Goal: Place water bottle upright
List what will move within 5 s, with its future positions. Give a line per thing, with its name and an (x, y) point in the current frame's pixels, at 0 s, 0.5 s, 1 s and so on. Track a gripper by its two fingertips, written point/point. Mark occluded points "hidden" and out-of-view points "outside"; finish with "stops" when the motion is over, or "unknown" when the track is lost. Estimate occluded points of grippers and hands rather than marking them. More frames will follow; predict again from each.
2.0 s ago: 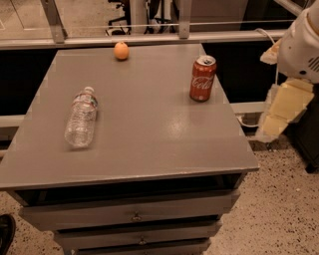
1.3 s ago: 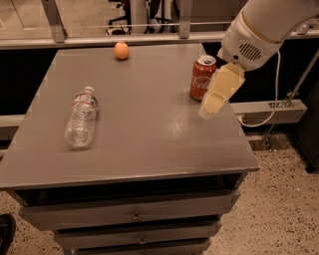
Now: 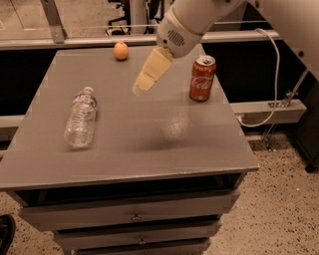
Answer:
robot gripper with yellow fingers: (137, 92)/(162, 46) (101, 89)/(140, 54) (66, 87)/(119, 63) (52, 89)/(114, 69) (50, 90)/(114, 71) (50, 95)/(115, 76) (52, 103)/(117, 84) (47, 99)/(113, 86) (46, 99)/(113, 90) (47, 101)/(114, 96) (54, 108)/(114, 105)

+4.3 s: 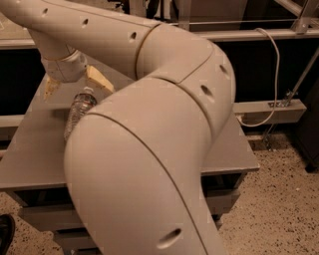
clear plastic water bottle: (82, 119) (82, 119) (82, 119) (87, 112) (91, 97) (97, 81) (103, 79) (96, 71) (89, 62) (88, 67) (85, 68)
robot gripper with yellow fingers: (45, 99)/(114, 93) (52, 105)/(114, 102) (68, 112)/(103, 109) (74, 107)/(103, 103) (76, 93)/(106, 90) (79, 77)/(108, 72) (85, 74)/(111, 70) (78, 65)/(100, 57) (71, 55)/(90, 45) (71, 64)/(91, 52) (68, 68)/(90, 53)

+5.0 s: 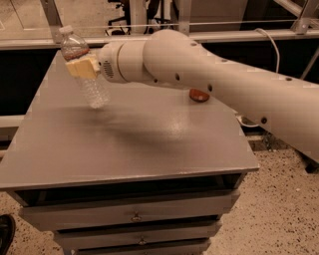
robot gripper with yellow fingers: (68, 68)/(90, 53) (67, 67)/(90, 51) (69, 68)/(93, 55) (69, 68)/(93, 56) (69, 69)/(93, 57) (69, 70)/(93, 58) (69, 70)/(93, 58) (71, 71)/(95, 57) (72, 72)/(96, 58) (73, 73)/(97, 59) (73, 72)/(98, 59)

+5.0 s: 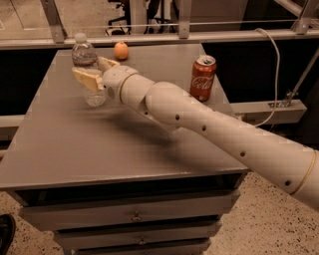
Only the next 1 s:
robot gripper with yellow fingers: (73, 72)/(98, 59) (64, 81)/(114, 56) (64, 87)/(121, 56)

